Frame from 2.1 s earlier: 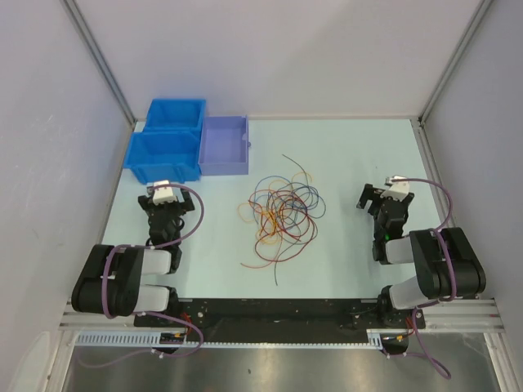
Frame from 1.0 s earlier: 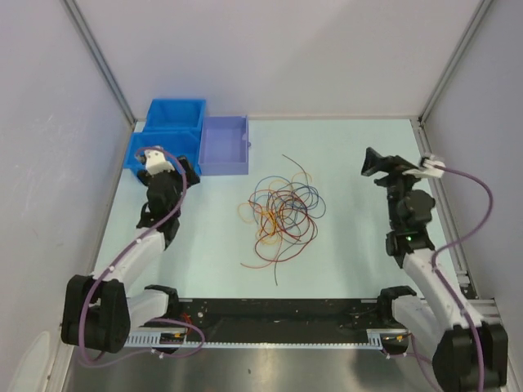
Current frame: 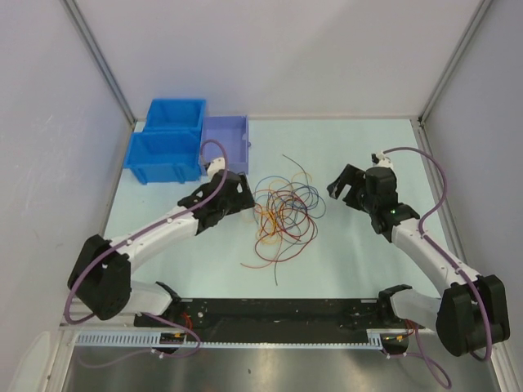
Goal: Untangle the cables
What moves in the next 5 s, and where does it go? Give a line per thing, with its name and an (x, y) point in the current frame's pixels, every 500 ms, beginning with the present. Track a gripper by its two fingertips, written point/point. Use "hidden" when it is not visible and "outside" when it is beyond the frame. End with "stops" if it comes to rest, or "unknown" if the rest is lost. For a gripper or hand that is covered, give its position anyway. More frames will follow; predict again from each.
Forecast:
orange cable: (268, 225) (268, 225) (268, 225) (268, 225) (268, 225) (280, 180) (254, 168) (257, 207) (261, 209) (263, 207) (264, 205)
robot's left gripper: (227, 204)/(251, 197) (242, 207)/(261, 199) (249, 207)/(263, 200) (252, 209)/(266, 203) (262, 203)/(262, 203) (280, 132)/(280, 132) (248, 109)/(248, 109) (289, 188)/(289, 188) (295, 178)/(295, 178) (295, 182)/(295, 182) (295, 183)/(295, 183)
robot's right gripper: (329, 187)/(352, 197) (333, 195)/(356, 205) (334, 197)/(357, 207) (334, 198)/(357, 208) (334, 198)/(358, 207) (335, 198)/(359, 207) (342, 193)/(366, 202) (319, 189)/(340, 190) (297, 198)/(310, 194) (295, 192)/(305, 189) (293, 194)/(293, 194)

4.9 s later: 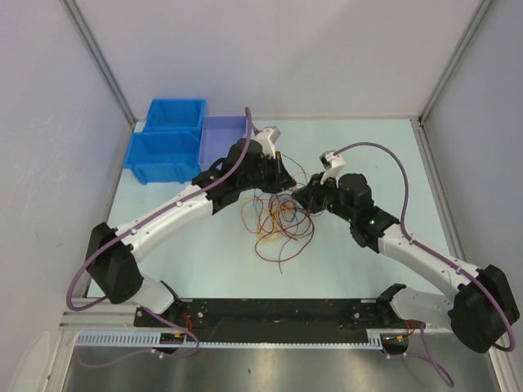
orange cable: (264, 207) (267, 192) (268, 178) (264, 170) (273, 176) (275, 175) (275, 175) (277, 175) (279, 176) (276, 169) (245, 133)
robot's left gripper: (295, 183)/(295, 183) (253, 178)/(281, 179) (188, 198)/(218, 199) (229, 179)/(252, 189) (272, 175)/(288, 190) (287, 174)/(287, 174) (272, 166)/(297, 186) (268, 165)/(294, 184) (288, 171)/(288, 171) (282, 161)/(282, 161) (244, 110)/(244, 110)
robot's right gripper: (293, 193)/(293, 193) (288, 177)/(288, 177) (281, 141)/(281, 141) (278, 143)/(278, 143) (282, 151)/(282, 151) (284, 152)/(284, 152) (284, 153)/(284, 153) (285, 153)/(285, 153) (287, 154)/(287, 154) (290, 152)/(318, 145) (326, 185)/(354, 191)

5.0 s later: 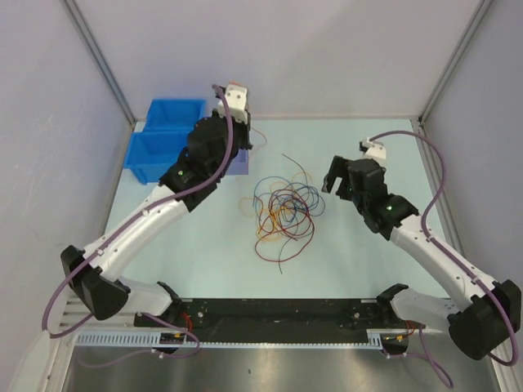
orange cable: (248, 135) (217, 109) (185, 97) (183, 104) (182, 107) (179, 121) stops
robot's left gripper: (248, 116)/(248, 116) (208, 75)/(208, 75) (171, 50)/(171, 50) (179, 65)/(179, 65) (173, 74)/(173, 74) (161, 81)/(184, 69) (168, 106)/(191, 94) (214, 160)/(237, 155) (230, 209)/(252, 208) (241, 242)/(259, 244) (251, 249)/(262, 250)
robot's right gripper: (327, 178)/(355, 185) (319, 206)/(345, 211) (308, 211)/(333, 214) (306, 213)/(330, 216) (305, 214)/(330, 216) (304, 216)/(328, 218) (302, 217)/(326, 218) (304, 214)/(329, 215) (307, 217)/(332, 219) (310, 228)/(334, 230) (312, 231)/(337, 235)

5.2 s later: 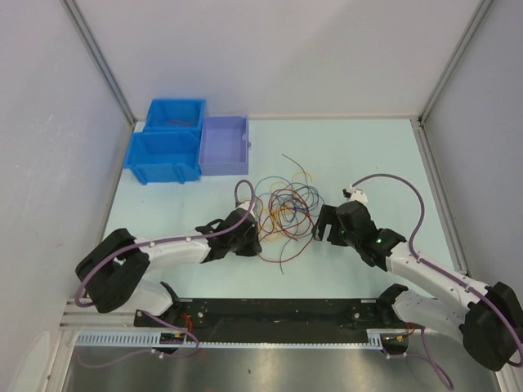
bright red cable: (284, 231) (275, 173) (276, 173) (288, 193) (291, 144) (297, 171) (305, 184) (307, 185) (312, 188) (316, 183) (318, 177)
yellow cable: (273, 212) (276, 200) (278, 195) (274, 198) (270, 199) stops
robot's left gripper: (258, 249)/(261, 249) (271, 198)/(271, 198) (244, 125)/(244, 125) (274, 182)/(274, 182) (249, 97)/(249, 97) (287, 140)/(287, 140) (293, 143)/(293, 143) (298, 145)/(298, 145) (301, 143)/(301, 143) (307, 133)/(307, 133) (302, 123)/(302, 123)
robot's right gripper: (313, 230)/(338, 234) (317, 226)/(341, 230) (322, 217)/(345, 223) (322, 217)/(345, 221) (324, 210)/(348, 212) (328, 207)/(348, 198) (304, 201)/(322, 191) (303, 188)/(314, 179) (300, 196)/(302, 183) (293, 205)/(297, 190) (290, 192)/(291, 191)

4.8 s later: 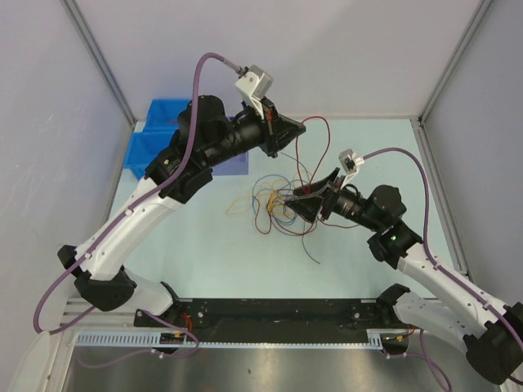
bright red cable: (315, 175) (322, 178) (323, 177) (317, 178) (321, 183) (301, 167) (237, 115) (176, 90) (152, 105) (146, 131) (157, 139)
robot's left gripper: (305, 127)/(305, 127) (285, 118)/(312, 131) (270, 167)/(278, 174) (285, 176)/(287, 185) (301, 184)/(302, 187) (290, 163)/(290, 163) (228, 104)/(228, 104) (163, 78)/(163, 78) (140, 86)/(140, 86) (134, 123)/(134, 123) (155, 126)/(155, 126)
robot's right gripper: (286, 199)/(294, 190) (291, 193)/(291, 193) (294, 195)/(294, 195) (285, 202)/(285, 202) (282, 203)/(282, 203) (292, 191)/(310, 179) (323, 186)/(347, 189) (319, 202)/(342, 206) (316, 207)/(338, 210) (313, 210)/(336, 212) (313, 211)/(335, 213)

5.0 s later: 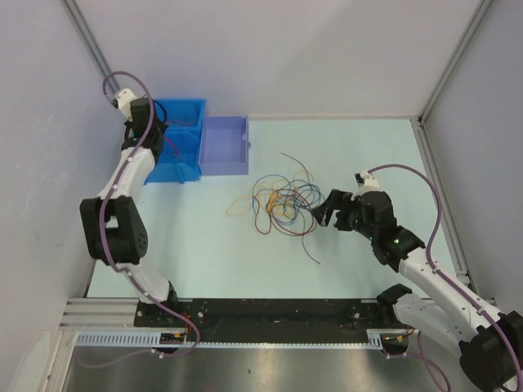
bright red cable: (157, 139) (167, 149) (162, 153) (167, 155) (168, 157) (171, 153) stops
robot's left gripper: (153, 125)/(153, 125) (165, 143)/(165, 143) (158, 154)/(158, 154) (168, 157)/(168, 157) (170, 159)/(170, 159) (165, 156)/(172, 137) (153, 165)/(159, 154) (174, 185)/(174, 185) (236, 204)/(239, 203) (249, 222)/(254, 222) (258, 229)/(260, 229)
robot's right gripper: (313, 211)/(335, 213) (312, 212)/(335, 214) (311, 212)/(333, 214) (311, 212)/(333, 214) (310, 215)/(332, 217) (310, 214)/(332, 216) (307, 215)/(329, 217) (301, 218)/(322, 220) (303, 220)/(325, 222) (305, 221)/(328, 224) (306, 222)/(329, 224)

